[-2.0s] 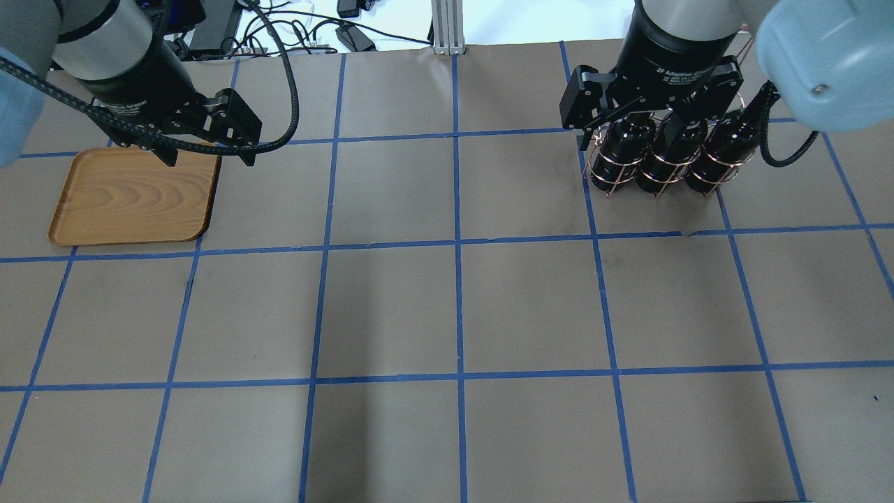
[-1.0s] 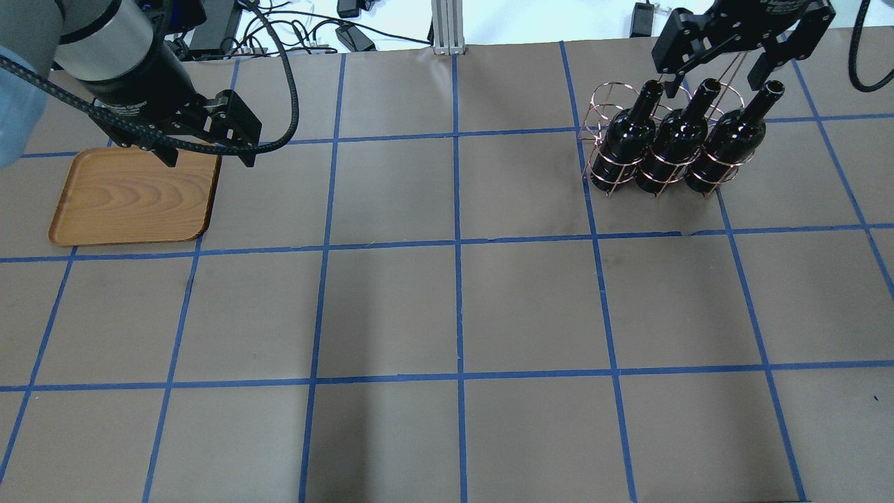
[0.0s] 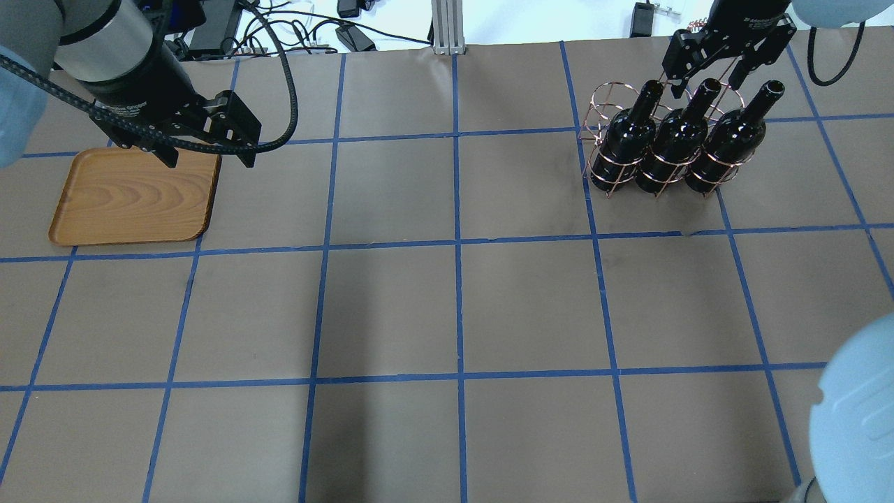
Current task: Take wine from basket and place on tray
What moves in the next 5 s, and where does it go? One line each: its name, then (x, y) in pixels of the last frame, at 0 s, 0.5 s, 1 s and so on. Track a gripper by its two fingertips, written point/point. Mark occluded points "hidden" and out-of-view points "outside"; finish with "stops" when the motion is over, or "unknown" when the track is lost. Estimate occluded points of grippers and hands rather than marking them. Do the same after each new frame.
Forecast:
dark wine bottle: (679, 138) (679, 138) (681, 131) (697, 107) (667, 137) (537, 173) (459, 197) (413, 213) (384, 225) stops
robot's left gripper: (182, 167)/(252, 165) (183, 168)/(253, 166) (184, 168)/(254, 166) (182, 167)/(253, 166) (171, 162)/(242, 160) (141, 157)/(212, 154) (124, 154)/(195, 152) (126, 156)/(196, 153) stops
robot's right gripper: (680, 90)/(736, 82) (683, 102)/(719, 98) (693, 98)/(714, 96) (732, 53)/(757, 49) (681, 90)/(709, 89) (530, 142)/(555, 144) (430, 173)/(452, 177) (390, 194)/(411, 200) (362, 209)/(382, 216) (359, 213)/(381, 219) (346, 207)/(396, 221)

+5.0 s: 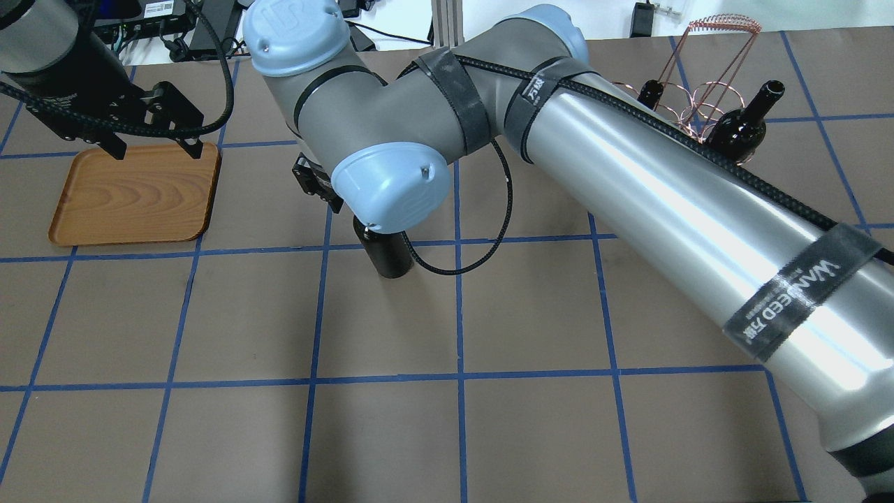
dark wine bottle: (383, 232) (383, 232) (383, 232) (383, 232) (383, 232) (383, 232) (383, 232) (383, 232) (380, 227) (357, 208) (282, 172)
robot's left gripper: (130, 160)/(200, 157) (138, 161)/(207, 159) (177, 157)/(246, 156) (254, 160)/(322, 158) (315, 167)/(379, 165) (337, 191)/(397, 192) (346, 206)/(396, 208) (347, 209)/(394, 211) (359, 221)/(379, 222) (347, 192)/(367, 193) (267, 149)/(287, 151)
robot's right gripper: (347, 208)/(395, 222) (360, 176)/(423, 189) (483, 138)/(560, 142) (596, 118)/(682, 118) (603, 147)/(686, 146) (609, 117)/(692, 114) (611, 113)/(694, 110) (613, 109)/(697, 107) (600, 117)/(683, 117) (604, 130)/(688, 128) (610, 138)/(695, 134)

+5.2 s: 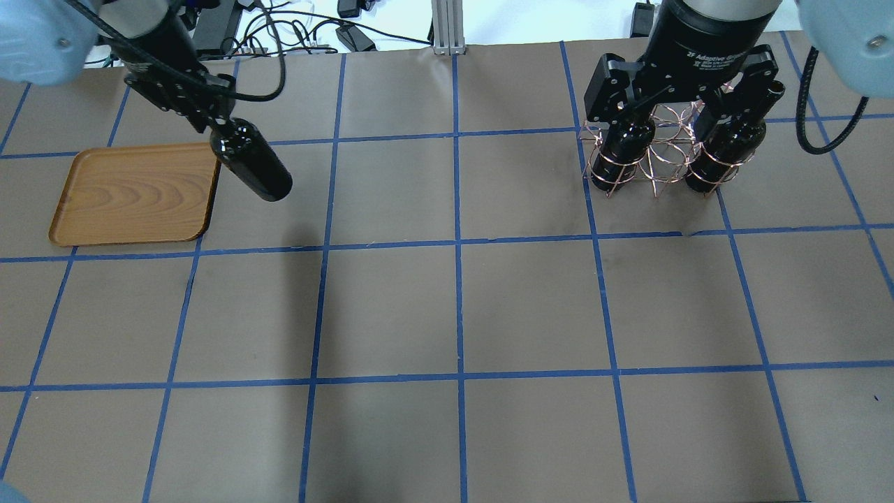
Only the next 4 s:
dark wine bottle: (246, 155) (158, 158) (97, 159) (101, 159) stops
robot's left gripper: (208, 135)/(227, 138) (86, 134)/(104, 137) (39, 137)/(56, 141) (50, 138)/(67, 142) (49, 137)/(70, 142) (26, 125)/(68, 136) (28, 117)/(89, 125) (102, 121)/(173, 127) (161, 134)/(237, 136)

